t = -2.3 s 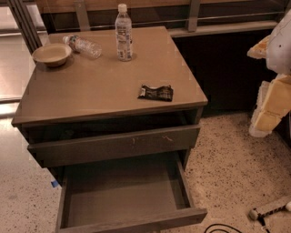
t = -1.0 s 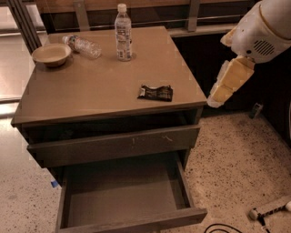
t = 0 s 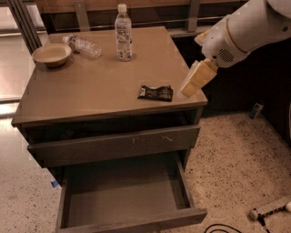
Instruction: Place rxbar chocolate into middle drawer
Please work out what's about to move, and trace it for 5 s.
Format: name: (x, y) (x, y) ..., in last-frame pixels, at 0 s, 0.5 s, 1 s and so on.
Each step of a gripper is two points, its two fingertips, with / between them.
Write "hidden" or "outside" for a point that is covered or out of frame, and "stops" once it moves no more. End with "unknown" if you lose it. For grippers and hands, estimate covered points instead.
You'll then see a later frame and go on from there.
robot gripper with yellow fingers: (182, 96)/(196, 40) (178, 96)/(192, 41) (168, 96)/(184, 45) (159, 94)/(169, 56) (155, 90)/(159, 71) (154, 97)/(160, 71) (155, 99)/(161, 73) (156, 100)/(162, 78) (158, 101)/(162, 81) (158, 97)/(161, 84) (158, 95)/(161, 85)

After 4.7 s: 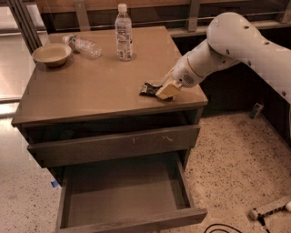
black RXBAR chocolate bar: (157, 92) (157, 92) (155, 89) (154, 89) (154, 94) (153, 112) (155, 135) (155, 172) (156, 184) stops
robot gripper with yellow fingers: (158, 96)/(161, 85) (158, 95)/(161, 85) (157, 91)/(158, 84) (155, 89)/(154, 84) (155, 93)/(154, 89) (153, 110)/(153, 105) (153, 131)/(152, 126) (154, 153)/(153, 149) (154, 161)/(154, 157) (154, 160)/(154, 148) (155, 157)/(157, 123)

